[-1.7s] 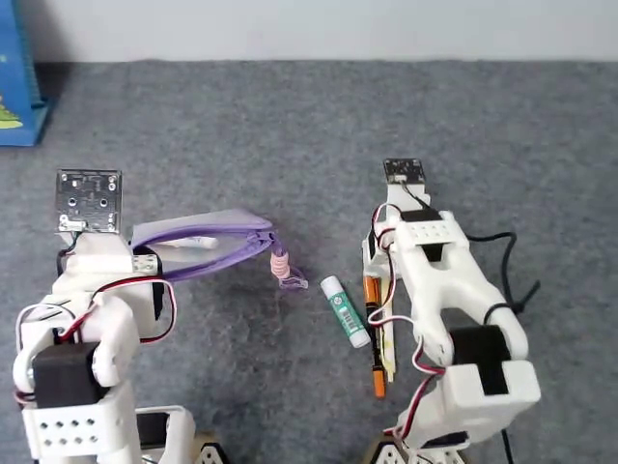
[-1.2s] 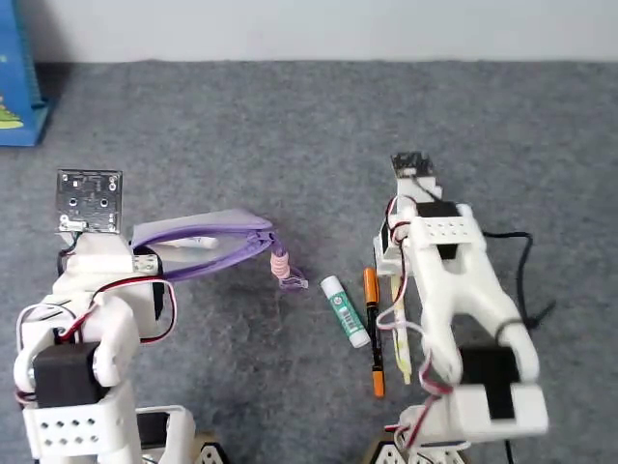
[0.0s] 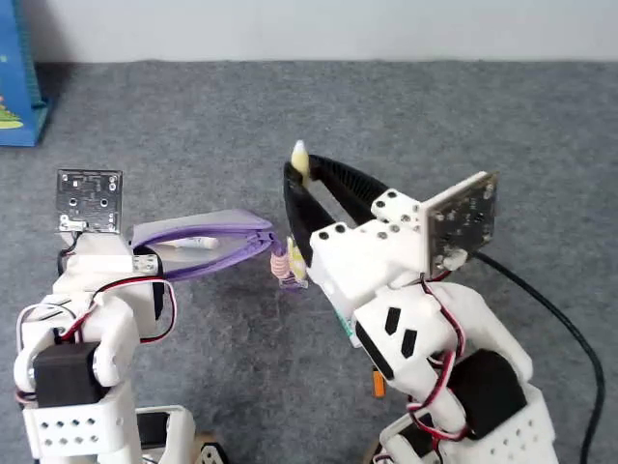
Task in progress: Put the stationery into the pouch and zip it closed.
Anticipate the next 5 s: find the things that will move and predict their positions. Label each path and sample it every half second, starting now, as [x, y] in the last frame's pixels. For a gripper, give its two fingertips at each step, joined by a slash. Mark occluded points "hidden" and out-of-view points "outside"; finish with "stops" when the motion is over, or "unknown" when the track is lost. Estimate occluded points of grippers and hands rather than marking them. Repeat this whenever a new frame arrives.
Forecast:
yellow pen: [298, 214] [273, 209] [248, 205] [228, 216] [210, 226] [196, 233] [183, 239] [172, 244] stops
orange and black marker: [375, 333] hidden hidden hidden [375, 333] [375, 333] [375, 333] [374, 332] [369, 326] [364, 321] [351, 310]
right gripper: [288, 163]/[310, 156] [271, 166]/[294, 158] [254, 168]/[277, 160] [238, 180]/[260, 172] [234, 196]/[257, 189] [277, 229]/[304, 222] [319, 262]/[352, 254] [353, 287]/[388, 279] [351, 280]/[379, 274] [348, 273]/[369, 268] [336, 260]/[351, 256]

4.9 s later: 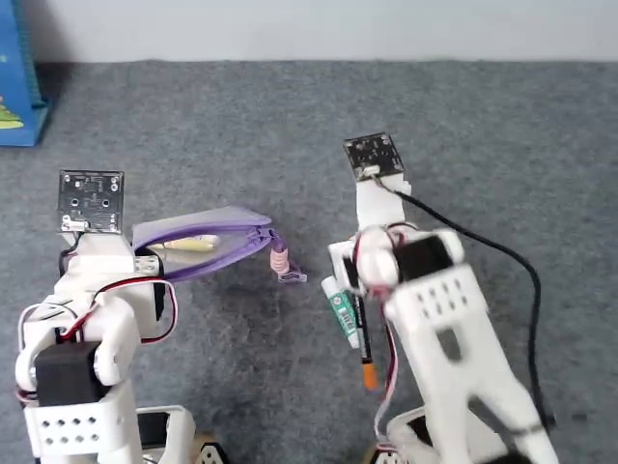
orange and black marker: [360, 317] [314, 279] [265, 218] [238, 207] [232, 218] [204, 251] [174, 246] stops
green and white glue stick: [344, 312] hidden hidden hidden hidden hidden hidden hidden [344, 312] [345, 301] [339, 255]
right gripper: [347, 268]/[361, 264] [293, 231]/[311, 223] [275, 173]/[299, 166] [252, 171]/[274, 164] [251, 186]/[274, 180] [248, 219]/[284, 200] [289, 245]/[339, 225] [323, 284]/[363, 268] [323, 300]/[352, 287] [328, 288]/[348, 280] [319, 247]/[344, 237]

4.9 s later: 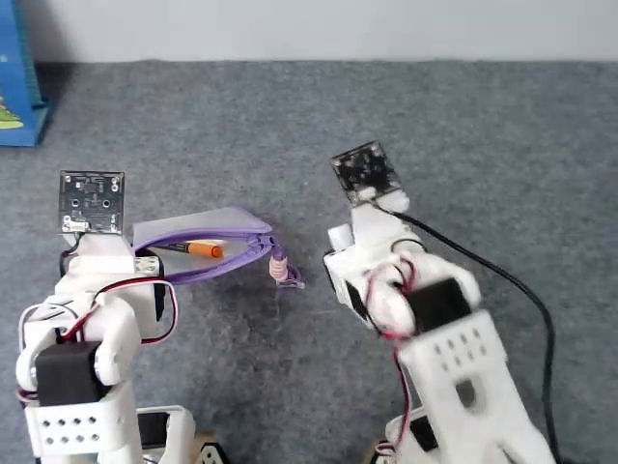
purple zipper pouch: [201, 245] [201, 245] [201, 245] [201, 245] [212, 249] [215, 247] [217, 249] [211, 251] [200, 251] [193, 250] [196, 256]
yellow pen: [172, 244] [172, 244] [172, 244] [172, 244] [181, 247] [193, 253] [196, 254] [194, 254] stops
orange and black marker: [174, 246] [174, 246] [174, 246] [174, 246] [180, 246] [187, 249] [194, 244] [195, 241] [191, 241] [189, 241] [190, 246]
green and white glue stick: [351, 262] [290, 225] [239, 218] [228, 224] [231, 221] [229, 222] [196, 242] [177, 252] [171, 254] stops
white pen: hidden hidden hidden hidden hidden [214, 247] [216, 248] [211, 249] [201, 249] [195, 249] [196, 253]
left gripper: [131, 246]/[140, 252] [131, 246]/[140, 252] [131, 246]/[140, 252] [131, 246]/[140, 252] [146, 244]/[155, 250] [150, 238]/[158, 244] [150, 237]/[158, 243] [142, 238]/[150, 243] [128, 239]/[137, 244] [120, 240]/[128, 245] [122, 243]/[130, 248]
right gripper: [332, 255]/[355, 246] [267, 217]/[297, 204] [220, 206]/[252, 192] [212, 213]/[246, 197] [216, 210]/[252, 195] [216, 211]/[248, 197] [226, 206]/[264, 182] [278, 226]/[320, 206] [356, 263]/[400, 257] [415, 292]/[459, 297] [413, 298]/[457, 302]

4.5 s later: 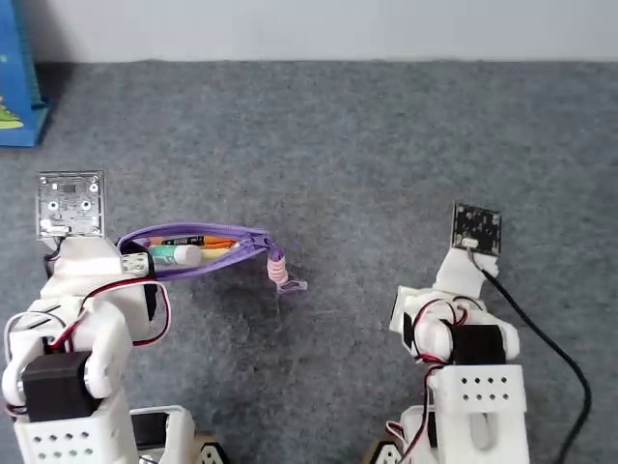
purple zipper pouch: [193, 250] [196, 256] [195, 259] [191, 255] [208, 254] [238, 255] [233, 246] [231, 241] [221, 238] [216, 237] [216, 237]
yellow pen: [188, 255] [191, 255] [190, 253] [184, 246] [201, 245] [235, 247] [229, 241] [227, 238] [218, 237] [211, 237] [211, 237]
orange and black marker: [189, 241] [190, 246] [187, 246] [180, 241] [198, 240] [232, 242] [228, 233] [226, 229] [217, 227] [210, 225] [210, 225]
green and white glue stick: [167, 255] [168, 254] [166, 250] [158, 242] [178, 239] [214, 239] [207, 232] [205, 229] [196, 229] [190, 230] [190, 230]
white pen: [195, 249] [196, 253] [195, 253] [192, 248] [211, 249] [244, 252] [239, 243] [237, 238] [227, 236] [221, 235] [221, 235]
left gripper: [120, 240]/[128, 245] [122, 243]/[130, 248] [121, 240]/[130, 246] [116, 230]/[127, 235] [138, 222]/[149, 228] [178, 216]/[187, 224] [168, 209]/[178, 217] [164, 207]/[175, 215] [154, 209]/[166, 215] [148, 210]/[159, 216] [148, 210]/[159, 216]
right gripper: [415, 292]/[459, 297] [413, 298]/[457, 302] [410, 300]/[454, 302] [407, 296]/[451, 296] [405, 292]/[450, 291] [405, 287]/[449, 286] [365, 297]/[408, 288] [336, 322]/[378, 301] [309, 328]/[350, 299] [294, 312]/[331, 285] [288, 297]/[321, 273]

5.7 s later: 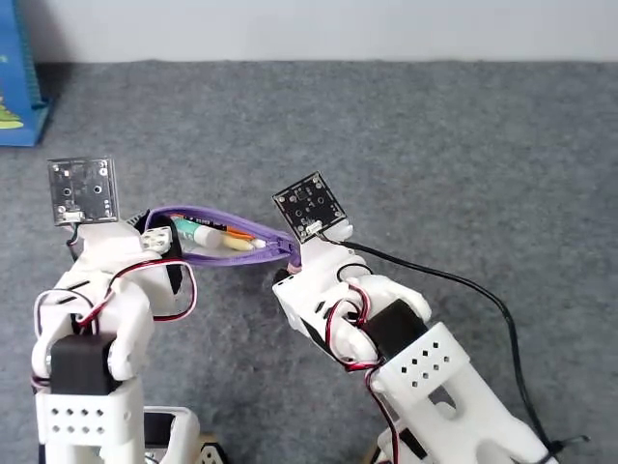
purple zipper pouch: [216, 238] [217, 239] [217, 236] [218, 229] [192, 270] [185, 271] [191, 262] [197, 254] [210, 237] [195, 238] [188, 240]
yellow pen: [211, 237] [211, 237] [209, 234] [205, 228] [182, 270] [180, 273] [194, 274] [208, 278] [222, 267] [212, 266] [205, 267]
orange and black marker: [210, 225] [210, 226] [207, 228] [201, 230] [173, 266] [175, 271] [188, 268] [201, 267] [217, 256] [206, 256] [200, 256]
green and white glue stick: [190, 230] [190, 230] [188, 232] [184, 235] [152, 288] [158, 298] [171, 291] [183, 283] [194, 268] [183, 267] [178, 267]
white pen: [221, 235] [221, 236] hidden hidden [182, 272] [187, 266] [201, 267] [218, 270] [233, 259] [221, 261] [213, 261]
left gripper: [148, 210]/[159, 216] [148, 210]/[159, 216] [151, 211]/[182, 217] [155, 214]/[221, 219] [136, 246]/[219, 259] [141, 282]/[221, 309] [139, 269]/[208, 291] [133, 243]/[191, 255] [152, 206]/[205, 214] [122, 209]/[175, 210] [105, 223]/[159, 221]
right gripper: [279, 275]/[306, 256] [284, 279]/[300, 268] [283, 269]/[300, 258] [279, 245]/[299, 234] [256, 226]/[274, 215] [244, 206]/[262, 196] [254, 215]/[271, 205] [269, 232]/[284, 221] [280, 242]/[293, 230] [274, 235]/[286, 223] [267, 213]/[281, 203]

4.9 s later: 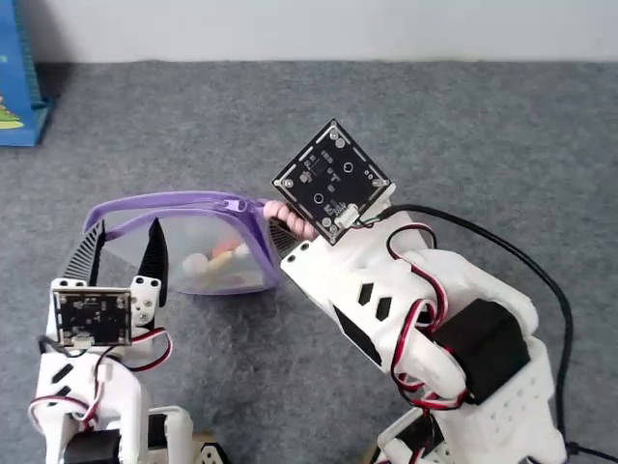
purple zipper pouch: [187, 241] [189, 236] [194, 241] [194, 241] [194, 241] [194, 241] [196, 241] [200, 240] [207, 238] [229, 231] [255, 220]
yellow pen: [205, 269] [209, 262] [213, 265] [213, 265] [213, 265] [214, 265] [215, 265] [217, 264] [222, 263] [237, 247] [253, 220]
orange and black marker: [200, 257] [201, 249] [207, 252] [207, 252] [207, 252] [207, 252] [208, 252] [211, 252] [215, 250] [234, 242] [259, 228]
green and white glue stick: [178, 268] [181, 264] [186, 267] [186, 267] [186, 267] [187, 267] [188, 267] [190, 266] [196, 265] [215, 246] [243, 209]
white pen: [212, 263] [216, 254] [223, 258] [223, 258] [223, 258] [223, 258] [224, 258] [227, 258] [232, 257] [240, 255] hidden
left gripper: [103, 219]/[156, 218] [114, 236]/[167, 236] [127, 240]/[180, 242] [127, 240]/[180, 242] [127, 241]/[180, 243] [123, 245]/[182, 248] [108, 264]/[191, 273] [94, 268]/[182, 277] [83, 250]/[143, 252] [115, 226]/[165, 228] [173, 204]/[226, 213]
right gripper: [267, 218]/[280, 208] [267, 192]/[284, 184] [279, 249]/[311, 226] [267, 243]/[297, 223] [263, 238]/[284, 224] [267, 234]/[278, 224] [268, 231]/[280, 222] [272, 231]/[284, 222] [280, 235]/[292, 225] [286, 254]/[298, 244] [287, 289]/[298, 280]

